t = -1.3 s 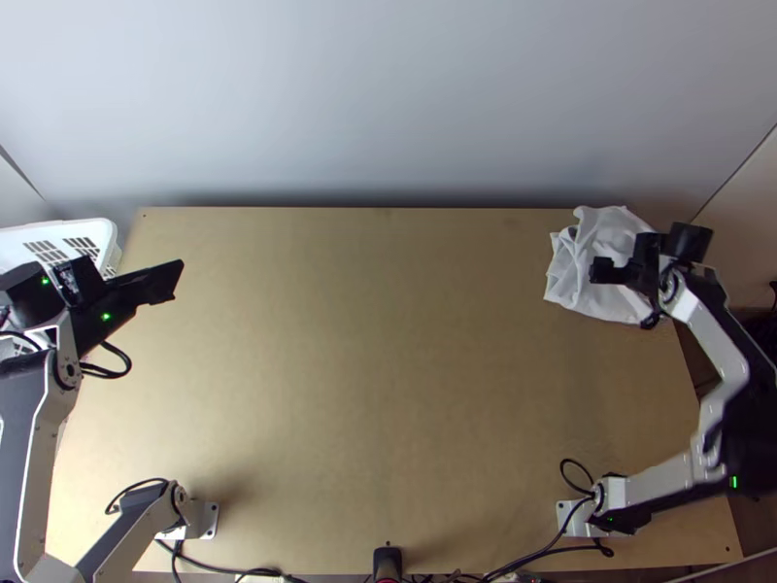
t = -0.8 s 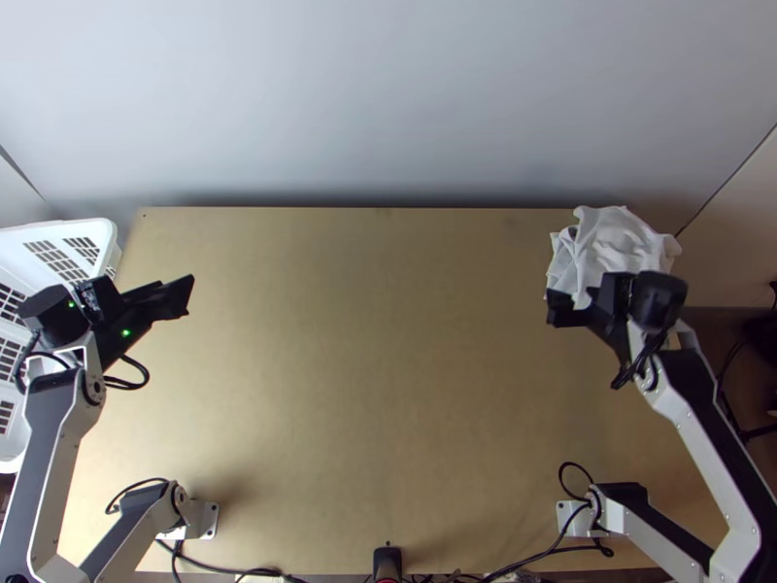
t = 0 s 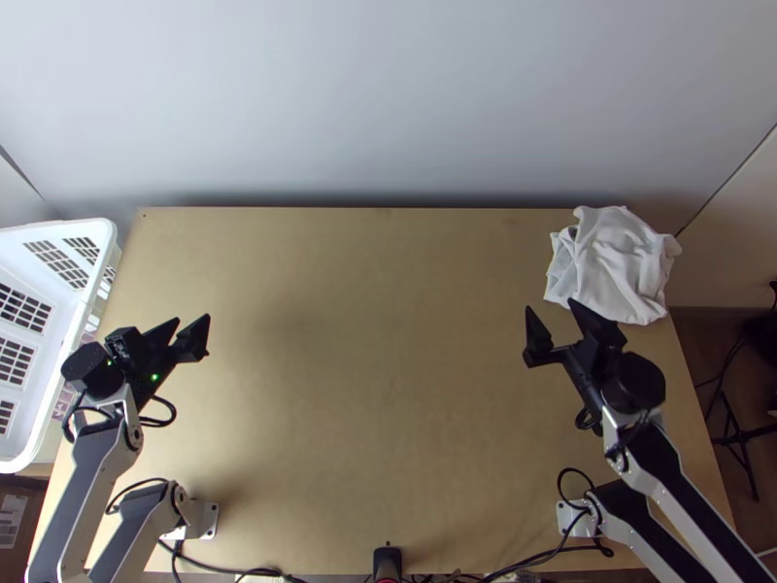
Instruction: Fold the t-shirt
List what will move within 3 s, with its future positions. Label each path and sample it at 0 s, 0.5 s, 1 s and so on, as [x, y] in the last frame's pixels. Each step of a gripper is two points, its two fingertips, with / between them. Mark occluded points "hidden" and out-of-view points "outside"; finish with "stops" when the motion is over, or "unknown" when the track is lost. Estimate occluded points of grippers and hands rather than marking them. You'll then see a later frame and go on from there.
robot's left gripper: [179, 319]/[211, 316] [189, 331]/[221, 332] [196, 336]/[230, 341] [194, 353]/[230, 362] [189, 355]/[227, 365] [192, 361]/[234, 380] [194, 364]/[235, 386]
robot's right gripper: [522, 306]/[567, 298] [539, 329]/[587, 317] [562, 342]/[613, 335] [574, 343]/[625, 341] [582, 346]/[631, 349] [584, 354]/[631, 361] [586, 355]/[633, 362]

